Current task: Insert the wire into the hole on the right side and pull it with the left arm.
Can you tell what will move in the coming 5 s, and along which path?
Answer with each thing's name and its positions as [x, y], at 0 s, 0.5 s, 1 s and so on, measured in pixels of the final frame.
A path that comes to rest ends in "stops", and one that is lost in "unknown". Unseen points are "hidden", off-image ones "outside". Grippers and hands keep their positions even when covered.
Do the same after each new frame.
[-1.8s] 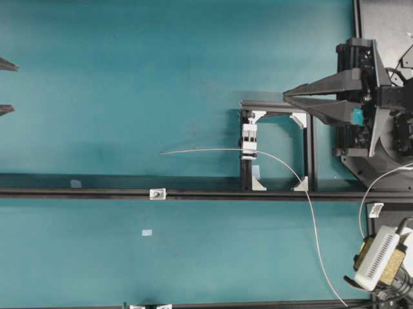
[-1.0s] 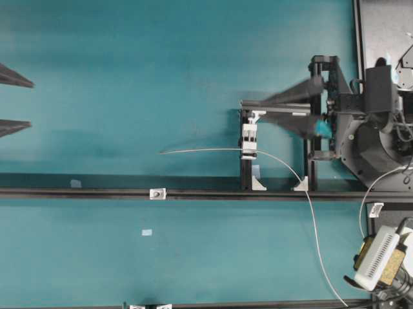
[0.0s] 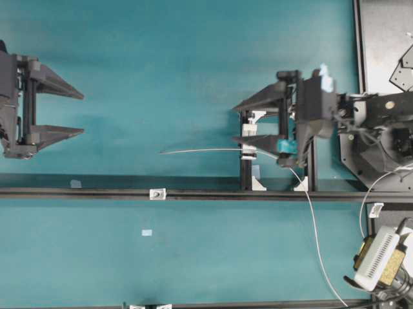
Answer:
thin white wire: [292, 171] [292, 171] [292, 171] [292, 171] [292, 171] [292, 171] [292, 171] [292, 171] [291, 170] [286, 174] [276, 183]
robot's left gripper: [72, 112] [76, 114] [76, 110] [76, 110] [76, 110] [75, 109] [75, 109] [75, 109] [75, 109] [76, 108] [79, 106]
robot's right gripper: [246, 124] [225, 130] [210, 134] [200, 136] [195, 137] [192, 138] [192, 139] [190, 139] [191, 138] [196, 129] [210, 126]

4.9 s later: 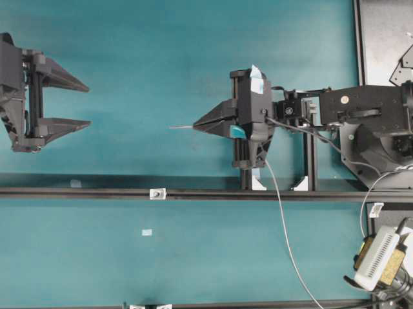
thin white wire: [275, 182] [279, 185] [282, 188] [280, 197] [273, 208] [269, 211] [267, 212] [267, 212] [264, 212] [255, 214] [245, 216]
robot's left gripper: [78, 106] [89, 121] [97, 137] [104, 153] [117, 171] [125, 178] [128, 181] [129, 183] [129, 185] [129, 189] [130, 190]
robot's right gripper: [207, 125] [218, 137] [218, 157] [220, 178] [213, 194] [208, 194] [208, 195] [208, 195] [205, 196] [200, 195] [191, 191]

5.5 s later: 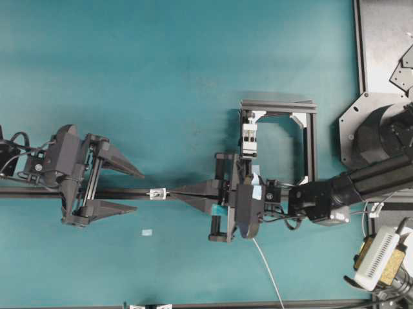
thin white wire: [236, 218] [234, 218] [233, 218] [232, 218] [232, 218] [231, 219] [226, 220] [220, 221] [205, 219] [198, 216] [195, 214]
robot's left gripper: [130, 190] [132, 191] [139, 194] [142, 196] [142, 196] [140, 196] [139, 197] [124, 193] [92, 183] [61, 174] [57, 173]

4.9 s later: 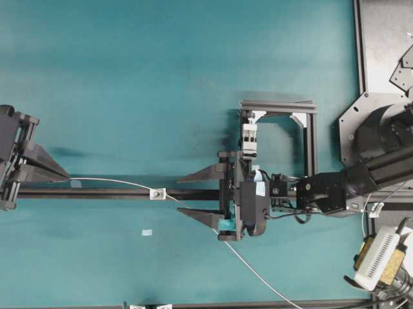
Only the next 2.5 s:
robot's left gripper: [57, 173] [56, 173] [61, 162] [59, 146] [63, 127] [64, 118]
robot's right gripper: [190, 196] [190, 196] [195, 192] [206, 168] [217, 148] [220, 140]

